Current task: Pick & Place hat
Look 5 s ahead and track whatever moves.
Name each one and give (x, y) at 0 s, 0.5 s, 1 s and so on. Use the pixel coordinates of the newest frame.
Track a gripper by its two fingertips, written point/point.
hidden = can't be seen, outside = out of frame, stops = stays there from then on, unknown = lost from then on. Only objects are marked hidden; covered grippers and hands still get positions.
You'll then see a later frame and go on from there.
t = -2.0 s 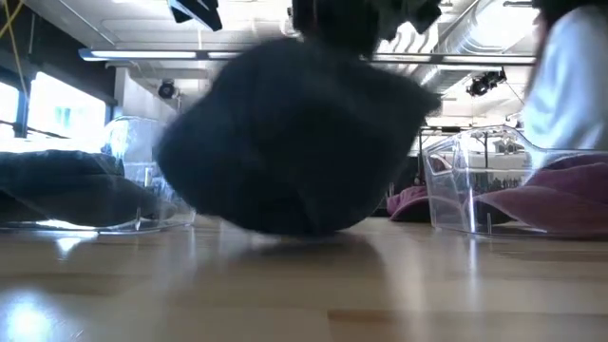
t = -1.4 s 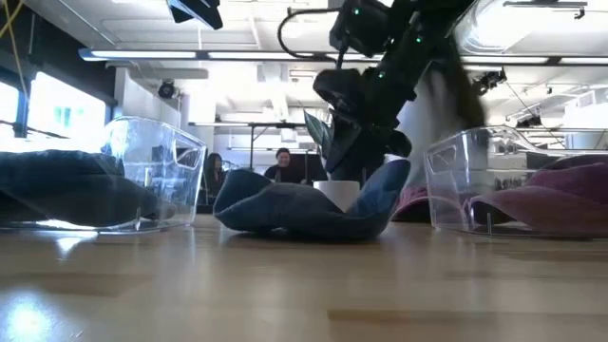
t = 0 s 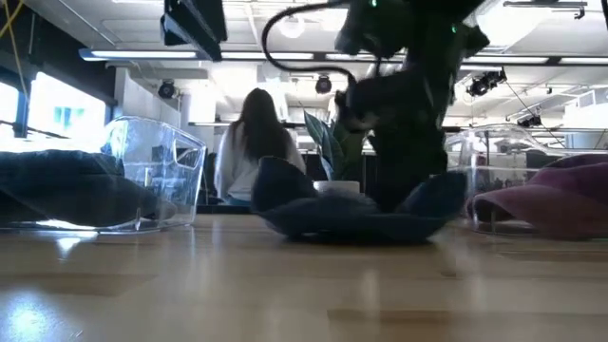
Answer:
dark blue baseball cap: (357, 209) (367, 209) (367, 209) (354, 160) (347, 126) (348, 114) (340, 113) (304, 117) (307, 108) (332, 108) (344, 110)
robot's left gripper: (219, 60)/(224, 44) (223, 65)/(228, 49) (208, 65)/(212, 47) (222, 58)/(220, 39) outside (319, 33)/(306, 6) (310, 29)/(304, 17) (293, 0)/outside (298, 0)/outside outside (308, 35)/outside
robot's right gripper: (391, 216)/(393, 216) (381, 135)/(377, 145) (415, 229)/(386, 220) (384, 189)/(381, 189) (356, 41)/(356, 42) outside outside outside outside/(342, 9) (350, 2)/(349, 5) outside

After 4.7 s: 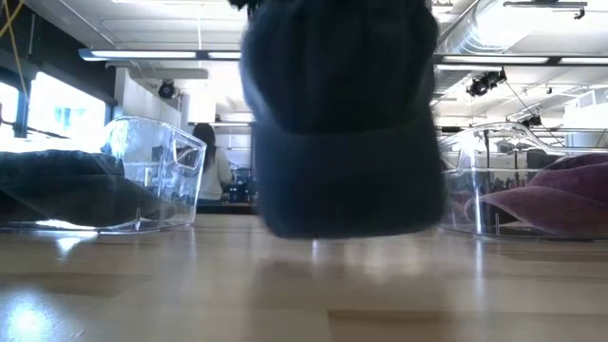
dark blue baseball cap: (346, 110) (342, 110) (353, 108) (366, 65) (363, 43) (353, 66) (356, 75) (357, 69) (351, 60) (331, 49) (274, 35)
robot's left gripper: (302, 25)/(293, 3) (327, 17)/outside (318, 29)/(312, 9) (272, 8)/(270, 6) outside (307, 9)/outside outside (354, 13)/outside outside outside outside

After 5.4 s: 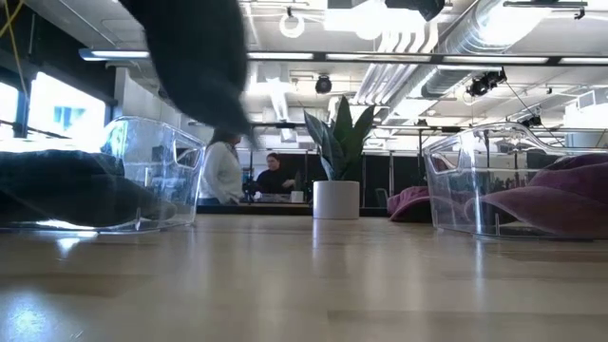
dark blue baseball cap: (192, 43) (120, 28) (110, 79) (91, 121) (70, 139) (67, 145) (65, 157) (59, 154) stops
robot's left gripper: (238, 2)/(238, 2) outside (157, 28)/(157, 28) (130, 88)/(130, 88) (50, 116)/(67, 116) (48, 43)/(61, 23) (1, 132)/(1, 132) (40, 39)/(40, 39) (141, 118)/(141, 118) (93, 157)/(93, 157) (125, 66)/(125, 66)
robot's right gripper: outside/(387, 3) (386, 6)/(381, 16) (382, 6)/(380, 17) (380, 2)/(378, 14) (380, 2)/(378, 14) (380, 1)/(378, 14) (380, 1)/(378, 14) (380, 2)/(378, 14) (369, 2)/(367, 14) stops

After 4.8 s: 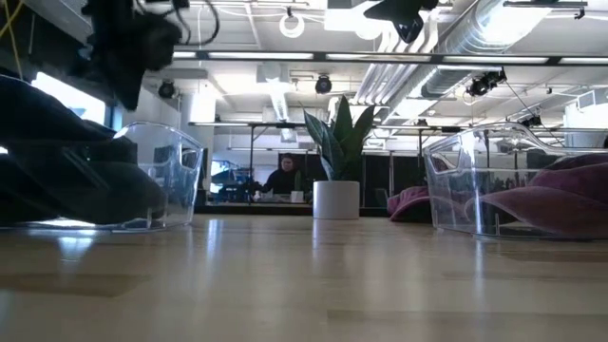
robot's left gripper: (133, 110)/(133, 110) (50, 102)/(50, 102) (50, 100)/(50, 100) (110, 134)/(110, 134) (120, 113)/(120, 113) (249, 35)/(249, 35) (301, 34)/(301, 34) stops
robot's right gripper: outside/(365, 14) (369, 2)/(366, 17) (368, 5)/(366, 19) (366, 7)/(364, 20) outside/(380, 4) (449, 79)/(456, 90) (435, 147)/(424, 151) (431, 187)/(421, 183) (427, 198)/(415, 188) (433, 182)/(422, 174) (417, 197)/(408, 188)

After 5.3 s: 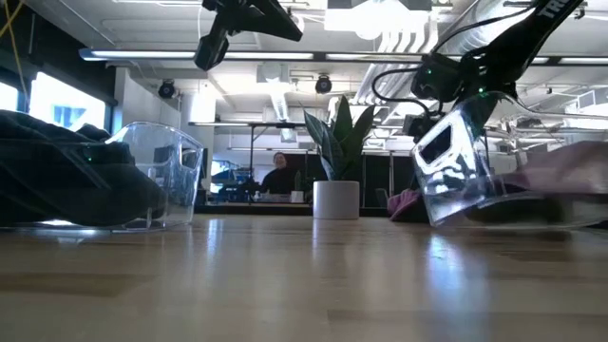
clear plastic bin with pink caps: (526, 164) (527, 183) (523, 159) (522, 170) (522, 181) stops
robot's right gripper: (419, 199)/(412, 188) (435, 183)/(427, 176) (418, 198)/(411, 190) (434, 202)/(426, 193) (435, 180)/(428, 172) (515, 164)/(510, 165) (578, 141)/(580, 149) (532, 119)/(535, 123) (443, 139)/(442, 145) (435, 182)/(422, 173) (434, 202)/(423, 186)

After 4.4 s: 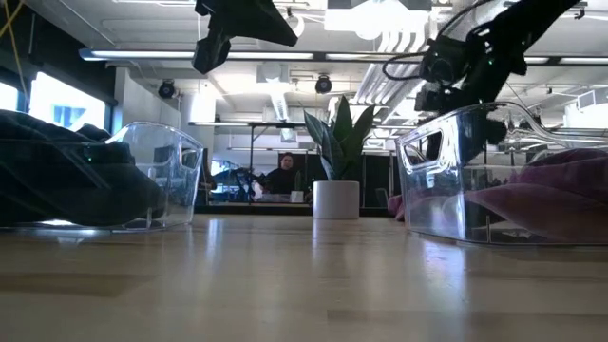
pink baseball cap: (432, 204) (431, 204) (430, 204) (431, 195) (429, 135) (377, 25) (334, 16) (330, 13) (326, 10) (331, 22) (338, 37)
robot's left gripper: (294, 41)/(294, 41) (294, 41)/(294, 41) (295, 41)/(295, 41) (297, 36)/(297, 36) outside outside outside (347, 18)/(347, 18) outside (363, 10)/(363, 10) outside
robot's right gripper: (437, 173)/(426, 168) (435, 202)/(423, 187) (439, 210)/(432, 195) (434, 174)/(433, 173) (442, 96)/(442, 96) outside outside outside outside outside outside

